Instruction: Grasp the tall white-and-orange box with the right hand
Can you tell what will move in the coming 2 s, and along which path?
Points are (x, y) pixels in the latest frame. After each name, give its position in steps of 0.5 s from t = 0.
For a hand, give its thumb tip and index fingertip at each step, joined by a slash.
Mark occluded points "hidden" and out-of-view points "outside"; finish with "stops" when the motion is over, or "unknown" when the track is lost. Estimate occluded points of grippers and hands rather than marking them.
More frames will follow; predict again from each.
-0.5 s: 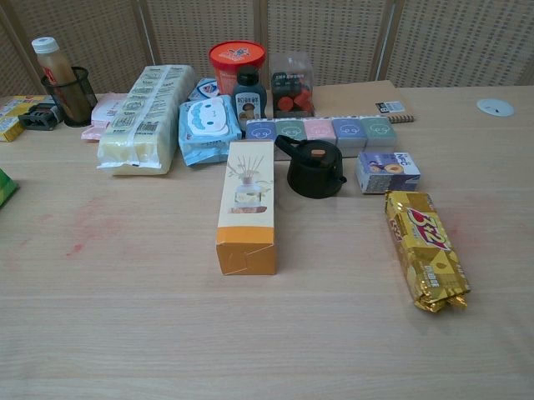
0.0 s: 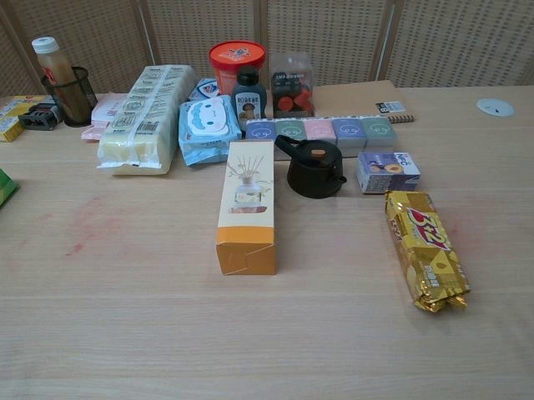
robot hand: outside outside (395, 171)/(325, 136) (338, 193)/(272, 161) (298, 212)/(236, 184)

